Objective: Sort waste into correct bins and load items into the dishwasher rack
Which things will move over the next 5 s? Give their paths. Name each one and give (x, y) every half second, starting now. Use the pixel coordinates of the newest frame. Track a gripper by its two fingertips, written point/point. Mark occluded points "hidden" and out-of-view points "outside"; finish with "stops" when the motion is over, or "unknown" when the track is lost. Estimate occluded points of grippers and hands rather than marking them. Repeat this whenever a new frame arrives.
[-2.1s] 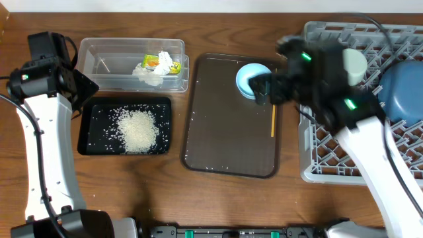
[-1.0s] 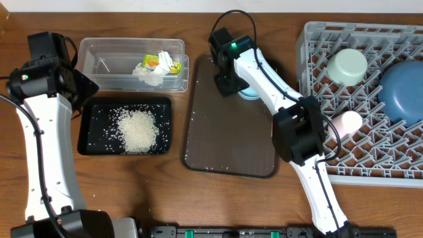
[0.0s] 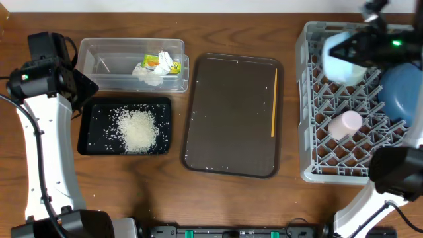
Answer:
light blue bowl: (344, 58) (367, 98) (391, 110) (388, 110) (387, 112) (387, 117) (388, 123) (388, 127) (388, 127) (387, 127) (388, 130)
robot's right gripper: (331, 53)/(331, 53) (364, 91)/(364, 91) (392, 106)/(392, 106) (388, 105)/(388, 105) (383, 113)/(382, 115) (400, 121)/(402, 129) (421, 111)/outside (402, 115)/(402, 115) (399, 125)/(399, 125) (398, 115)/(398, 115) (397, 132)/(397, 132)

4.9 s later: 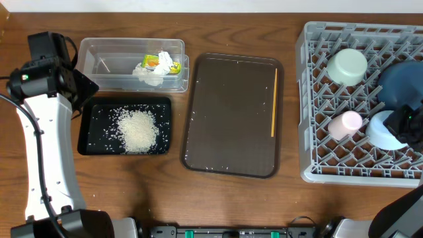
robot's right gripper: (395, 130)/(395, 130) (411, 135)/(411, 135) (403, 129)/(403, 129) (407, 139)/(407, 139) (406, 116)/(406, 116) (398, 133)/(398, 133) (404, 108)/(405, 109) (302, 57)/(338, 60) (252, 64)/(286, 59) (239, 87)/(267, 87) (247, 92)/(276, 93)

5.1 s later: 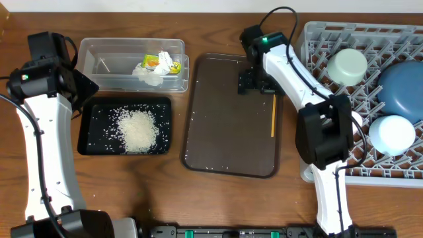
wooden chopstick: (274, 102) (274, 102) (271, 103) (267, 98) (293, 78) (329, 67) (315, 87) stops
robot's right gripper: (247, 93)/(275, 94) (248, 96)/(277, 97) (250, 100)/(276, 101) (266, 103)/(266, 103) (303, 63)/(303, 63) (327, 61)/(328, 62) (318, 70)/(322, 70) (303, 87)/(309, 88) (292, 109)/(300, 107) (292, 155)/(332, 143) (294, 161)/(333, 149)

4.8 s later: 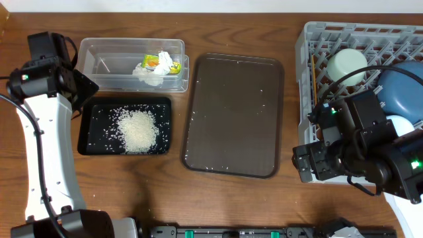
robot's left gripper: (55, 120)/(80, 94) (55, 120)/(80, 94) (55, 120)/(80, 94) (55, 120)/(80, 94) (55, 121)/(80, 94) (55, 121)/(80, 94) (55, 121)/(80, 94) (55, 121)/(80, 94) (57, 128)/(83, 102) (81, 159)/(104, 131) (110, 154)/(135, 136)
robot's right gripper: (294, 161)/(333, 149) (284, 146)/(321, 134) (274, 151)/(305, 136) (277, 150)/(309, 134) (291, 142)/(326, 132) (303, 137)/(340, 133) (309, 136)/(346, 133) stops

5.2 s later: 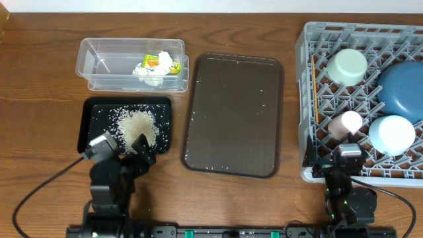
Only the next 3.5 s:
robot's left gripper: (117, 152)/(142, 137) (121, 150)/(146, 138) (123, 140)/(150, 134) (122, 137)/(152, 134) stops

